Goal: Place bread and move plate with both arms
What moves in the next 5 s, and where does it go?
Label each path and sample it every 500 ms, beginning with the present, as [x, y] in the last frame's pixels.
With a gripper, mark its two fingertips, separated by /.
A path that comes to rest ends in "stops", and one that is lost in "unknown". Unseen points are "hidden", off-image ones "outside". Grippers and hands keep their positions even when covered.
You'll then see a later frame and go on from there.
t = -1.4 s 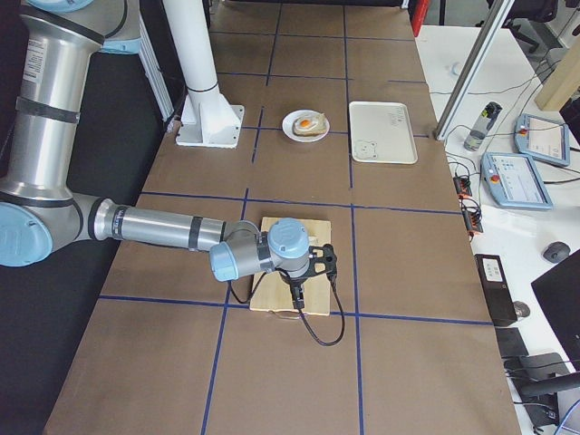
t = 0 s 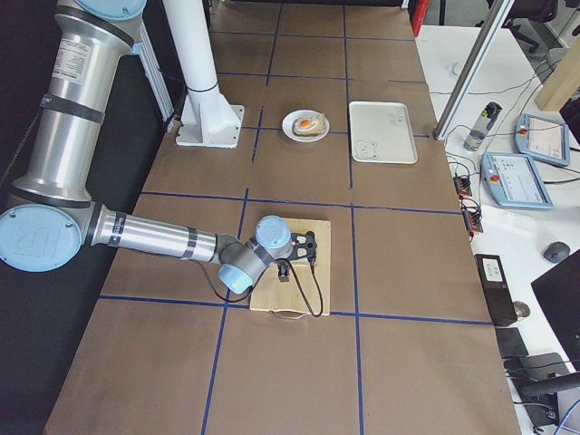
plain bread slice: [297, 250] [297, 250] [297, 250] [297, 250] [297, 248] [297, 245] [301, 238] [311, 222] [323, 180] [335, 138] [330, 124]
robot's right gripper: [286, 250]/[287, 275] [291, 247]/[291, 271] [290, 248]/[290, 271] [289, 249]/[289, 270] [288, 257]/[289, 263] [288, 258]/[288, 260] [289, 248]/[289, 249] [300, 227]/[300, 228] [326, 186]/[326, 187] [334, 140]/[334, 140] [319, 116]/[319, 116]

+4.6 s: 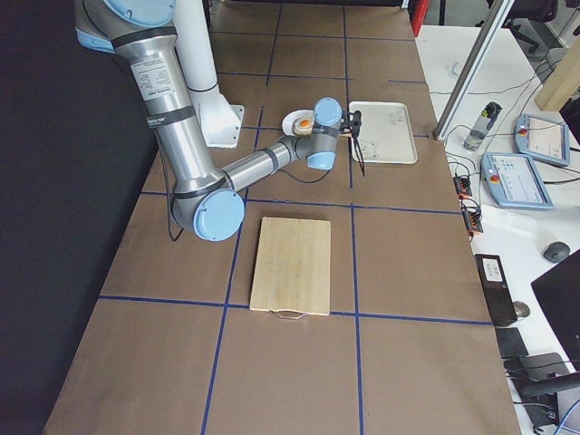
plain bread slice: [338, 129] [328, 123] [317, 118] [311, 116] [310, 118] [308, 120] hidden hidden hidden [307, 120] [307, 120]
robot's left gripper: outside outside outside/[311, 0] outside/[311, 0] outside/[311, 0] outside outside outside outside [332, 6]/[328, 10] [324, 20]/[320, 20]
robot's right gripper: [332, 132]/[332, 133] [316, 114]/[316, 114] [305, 113]/[305, 114] [301, 121]/[301, 122] [301, 127]/[301, 128] [306, 125]/[304, 137] [324, 133]/[322, 152] [336, 150]/[339, 170] [326, 196]/[335, 219] [293, 250]/[303, 279] [278, 267]/[284, 298]

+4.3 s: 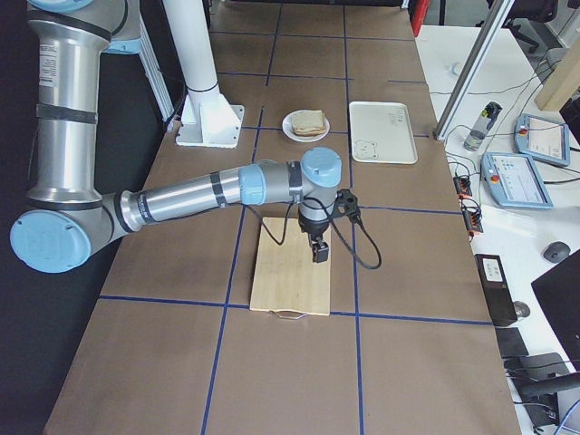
plain bread slice: [307, 120] [307, 120] [307, 120] [307, 120] [307, 120] [307, 120] [307, 120] [307, 120] [308, 122] [310, 123] [338, 117]
round white plate: [305, 126] [305, 126] [305, 126] [305, 126] [305, 126] [305, 126] [305, 126] [306, 127] [306, 128] [308, 128] [335, 122]
toast with fried egg: [309, 125] [309, 125] [309, 125] [309, 125] [309, 125] [309, 125] [309, 125] [309, 126] [309, 127] [311, 127] [338, 121]
robot's left gripper: [335, 1]/[331, 7] [326, 14]/[322, 15] [321, 32]/[318, 32] [319, 54]/[317, 54] [313, 75]/[313, 72] [305, 96]/[306, 91] [301, 110]/[303, 106] [301, 115]/[303, 112] [302, 116]/[302, 116] [302, 116]/[303, 115] [310, 107]/[310, 107]
robot's right gripper: [306, 233]/[316, 260] [279, 266]/[286, 297] stops

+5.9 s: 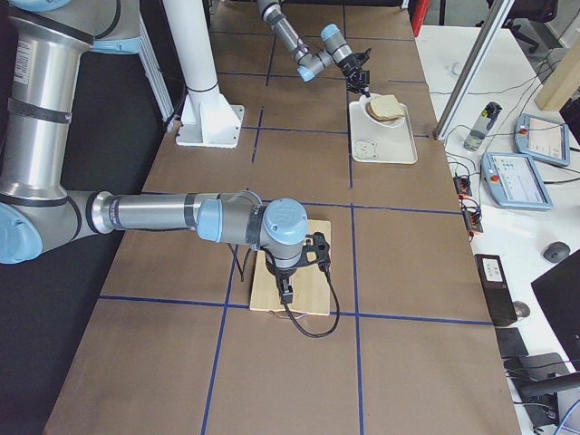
plain bread slice: [386, 107] [408, 106] [401, 116] [392, 125] [389, 127] stops
round white plate: [382, 111] [403, 110] [397, 119] [389, 127] [385, 129] stops
toast with fried egg: [385, 111] [406, 110] [400, 119] [392, 128] [388, 131] stops
robot's left gripper: [365, 99]/[366, 99] [389, 99]/[389, 99] [385, 106]/[386, 105] [373, 116]/[374, 115] [371, 117]/[372, 116] [369, 113]/[375, 109] [363, 84]/[371, 85] [357, 46]/[356, 55] [349, 4]/[342, 15] outside/[316, 3] outside/[307, 1]

